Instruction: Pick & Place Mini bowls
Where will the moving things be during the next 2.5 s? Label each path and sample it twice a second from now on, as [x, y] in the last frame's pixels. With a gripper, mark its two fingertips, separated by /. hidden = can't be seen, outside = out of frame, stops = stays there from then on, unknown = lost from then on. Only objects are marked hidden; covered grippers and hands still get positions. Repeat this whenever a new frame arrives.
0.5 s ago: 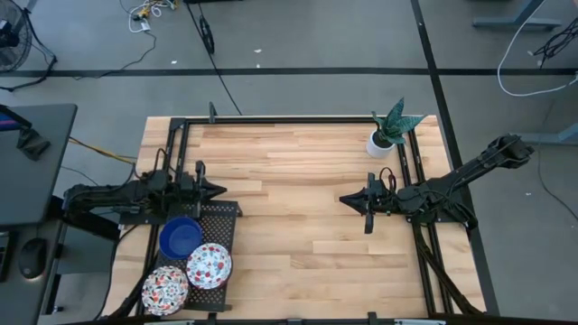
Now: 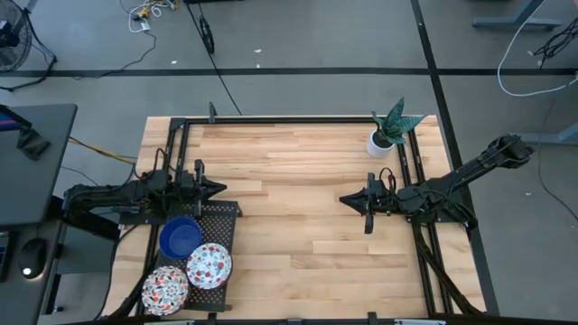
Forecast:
robot's right gripper: [340, 200]/[340, 199] [345, 200]/[345, 200] [366, 186]/[366, 186] [361, 189]/[361, 189] stops

